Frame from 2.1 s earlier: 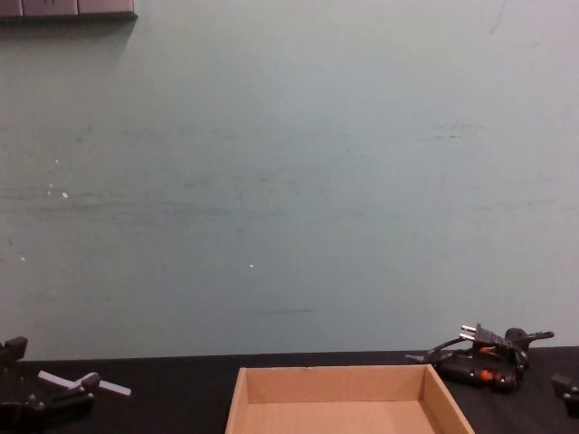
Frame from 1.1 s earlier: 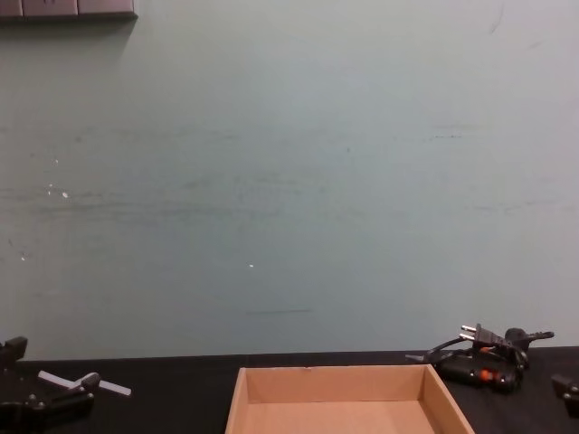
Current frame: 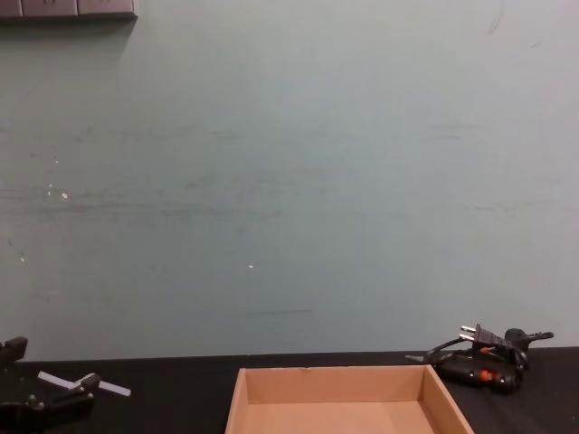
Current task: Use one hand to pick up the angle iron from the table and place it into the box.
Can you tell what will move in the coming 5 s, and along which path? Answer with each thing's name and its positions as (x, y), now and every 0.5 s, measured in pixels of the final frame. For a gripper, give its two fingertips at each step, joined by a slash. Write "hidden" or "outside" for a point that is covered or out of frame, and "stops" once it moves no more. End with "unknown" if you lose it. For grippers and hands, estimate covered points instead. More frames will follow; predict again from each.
silver angle bracket: hidden hidden hidden hidden hidden hidden hidden hidden (574, 376) (476, 346) (423, 348)
right gripper: outside outside outside outside outside outside outside outside (539, 376)/(577, 354) (441, 338)/(481, 319) (389, 341)/(427, 323)

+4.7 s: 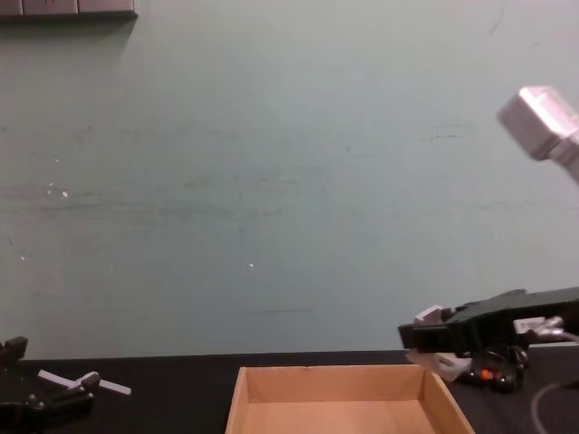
silver angle bracket: (438, 344) (414, 350) (392, 358) (377, 373) (363, 388) (351, 400) stops
right gripper: (404, 336)/(443, 318) (379, 344)/(416, 326) (359, 351)/(396, 332) (359, 351)/(403, 328) (359, 351)/(410, 324) (369, 352)/(426, 321) outside outside outside outside outside

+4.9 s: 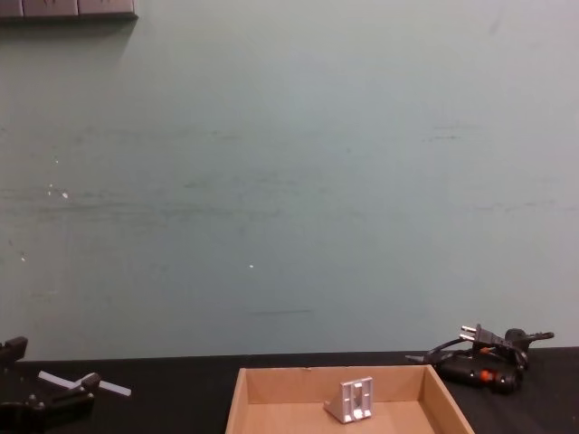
silver angle bracket: hidden hidden hidden hidden hidden (479, 377) (396, 359) (358, 371) (341, 382) (331, 402) (312, 409)
right gripper: outside outside outside outside outside (432, 348)/(462, 329) (355, 335)/(384, 319) (319, 347)/(347, 331) (302, 359)/(330, 342) (293, 365)/(323, 345) (284, 371)/(330, 341)

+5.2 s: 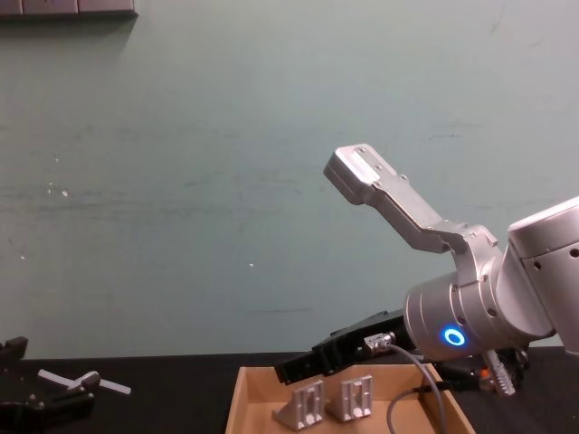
right gripper: (280, 373)/(335, 339) (295, 372)/(351, 337) (321, 380)/(381, 342) (376, 411)/(448, 371) outside outside outside outside outside outside outside

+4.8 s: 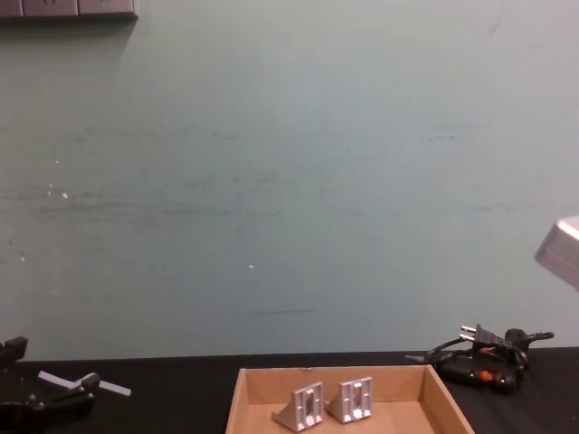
silver angle bracket: hidden hidden (415, 365) (396, 377) (363, 396) (331, 416) stops
right gripper: outside outside (385, 340)/(414, 325) (370, 350)/(401, 335) (344, 367)/(378, 350) (318, 383)/(355, 365) (334, 372)/(380, 349) (350, 361)/(406, 333) (366, 350)/(432, 317) (423, 346)/(498, 311) (420, 352)/(495, 316)

